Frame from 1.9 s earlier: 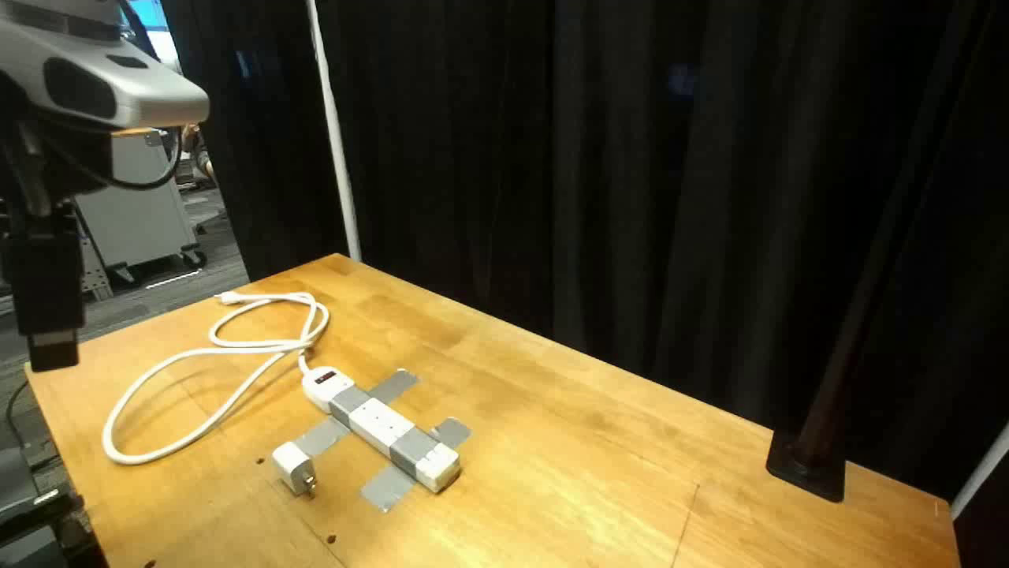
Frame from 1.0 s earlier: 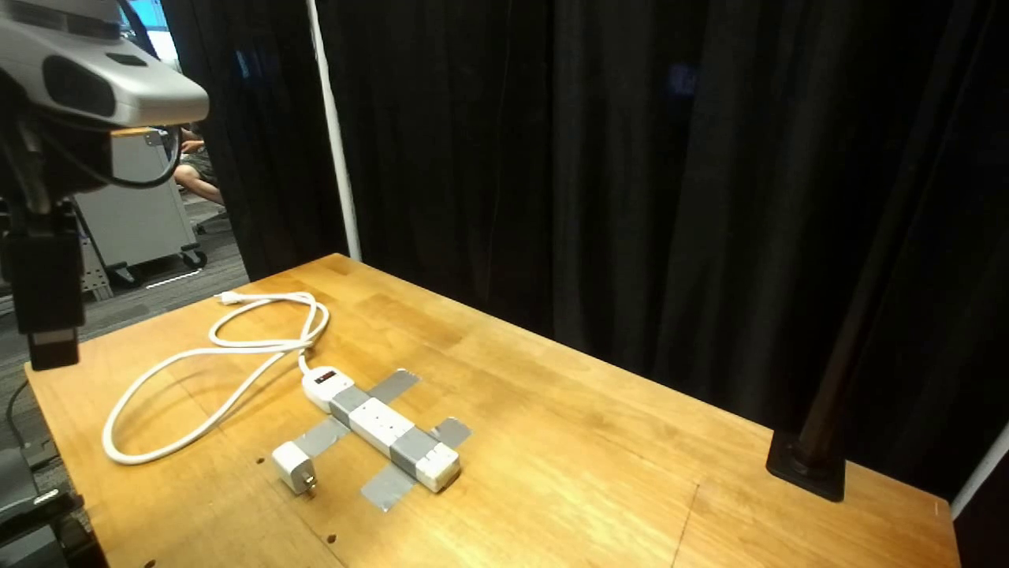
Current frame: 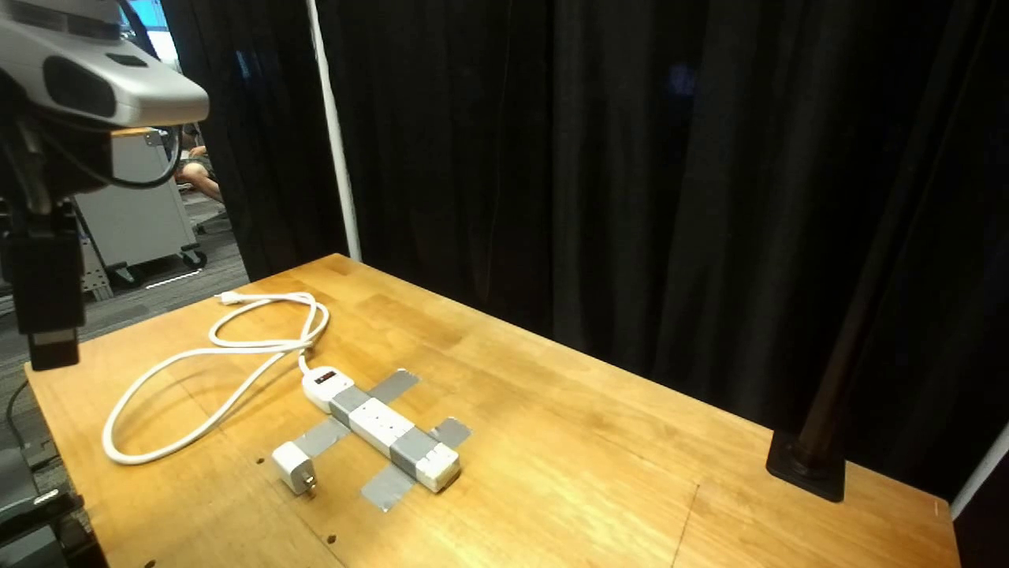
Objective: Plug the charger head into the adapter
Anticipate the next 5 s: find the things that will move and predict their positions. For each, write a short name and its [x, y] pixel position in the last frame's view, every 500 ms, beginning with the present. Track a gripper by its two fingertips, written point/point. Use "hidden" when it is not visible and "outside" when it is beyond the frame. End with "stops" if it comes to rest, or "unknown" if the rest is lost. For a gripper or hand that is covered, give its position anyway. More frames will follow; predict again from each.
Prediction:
white charger head: [293, 469] [293, 469] [293, 469] [293, 469] [293, 469] [294, 469] [294, 469] [295, 469] [299, 460] [281, 432] [250, 376]
gripper: [58, 364]/[46, 301] [61, 373]/[70, 312] [178, 348]/[205, 303] [240, 390]/[281, 346] [249, 435]/[294, 391] [256, 473]/[301, 425] [260, 491]/[306, 444] [276, 491]/[310, 457] [290, 480]/[306, 464] [273, 459]/[287, 441] [216, 402]/[225, 385]

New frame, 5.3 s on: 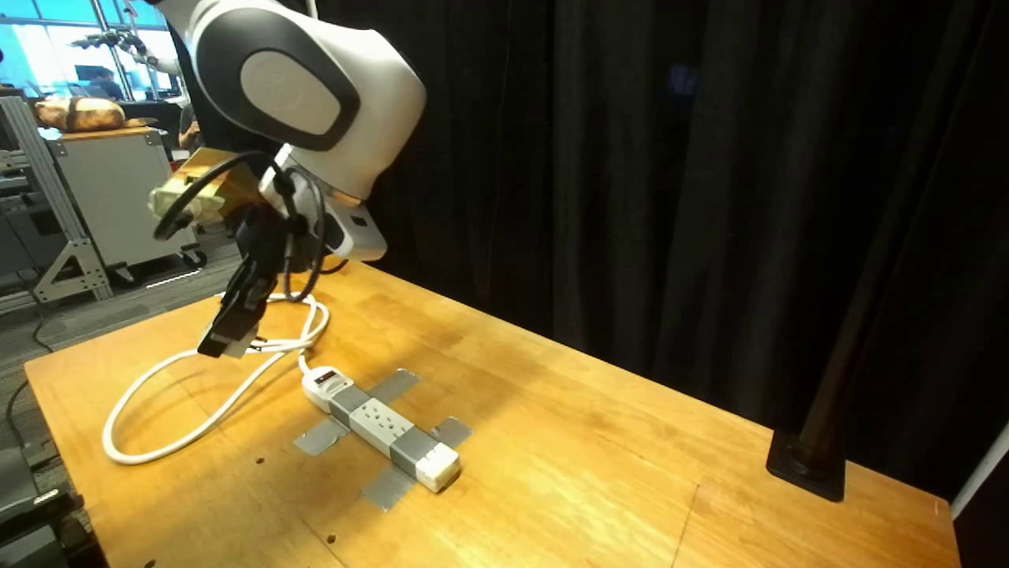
white charger head: [235, 339] [268, 352] [301, 365] [334, 382] [345, 390] [345, 392] [354, 397] [355, 398] [356, 398] [358, 399] [367, 402]
gripper: [209, 357]/[214, 341] [217, 319]/[217, 304] [275, 370]/[271, 354] [330, 405]/[323, 391] [344, 415]/[335, 401] [337, 408]/[327, 393] [350, 418]/[339, 405] [351, 420]/[339, 407] [351, 418]/[339, 406] [352, 418]/[340, 405] [364, 433]/[332, 401]

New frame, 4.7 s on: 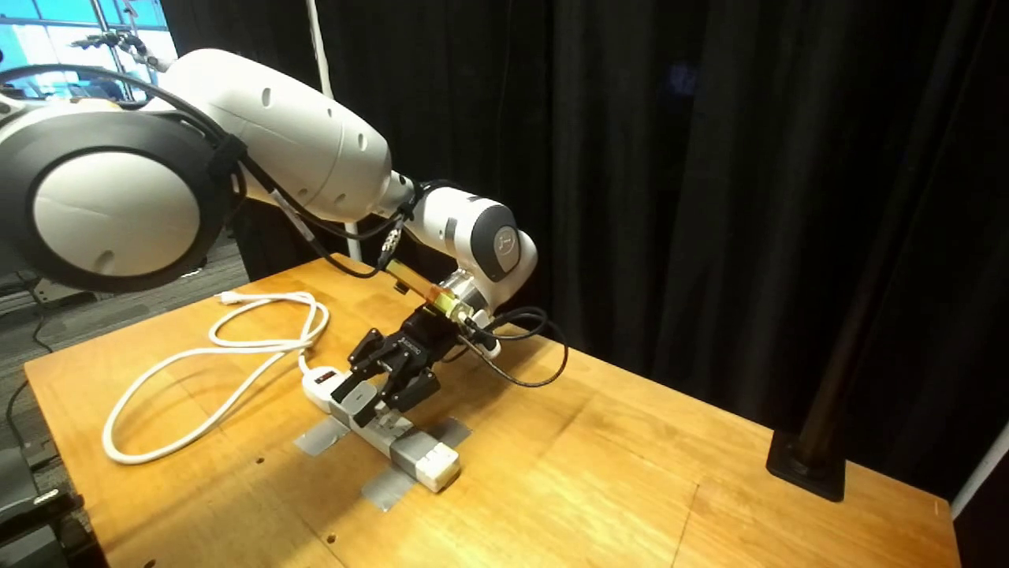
gripper: [356, 425]/[336, 404] [369, 431]/[332, 394] [369, 418]/[330, 384] [370, 413]/[331, 380] [380, 396]/[340, 365] [425, 347]/[382, 322] [465, 318]/[425, 299] [452, 322]/[413, 299] [425, 336]/[393, 314] [371, 360]/[361, 351] [305, 403]/[301, 397]

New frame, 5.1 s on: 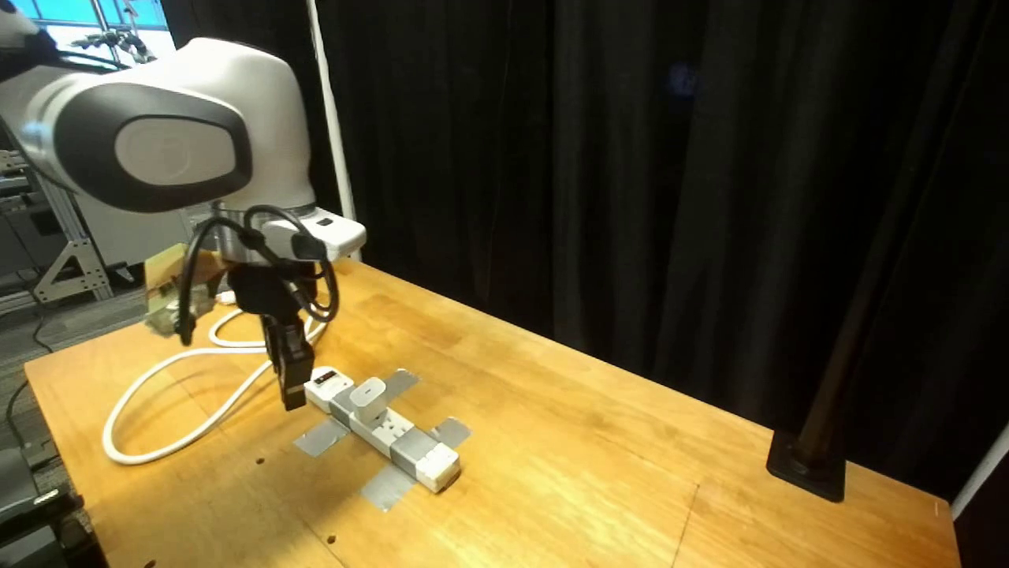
gripper: [296, 407]/[293, 401] [301, 387]/[298, 382] [330, 376]/[327, 371] [355, 373]/[352, 368] [365, 384]/[362, 379] [364, 390]/[361, 384] [362, 390]/[359, 385] [361, 390]/[358, 385] [357, 391]/[354, 386] [359, 398]/[356, 393] [359, 399]/[357, 393]

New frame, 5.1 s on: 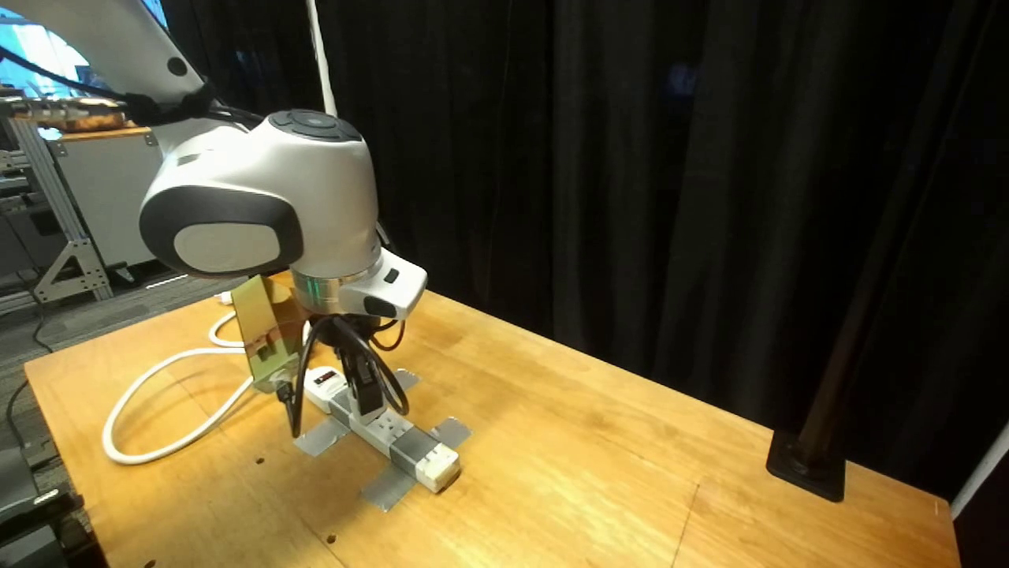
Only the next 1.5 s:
gripper: [359, 399]/[356, 393] [356, 399]/[353, 393] [358, 414]/[342, 383] [350, 398]/[317, 359]

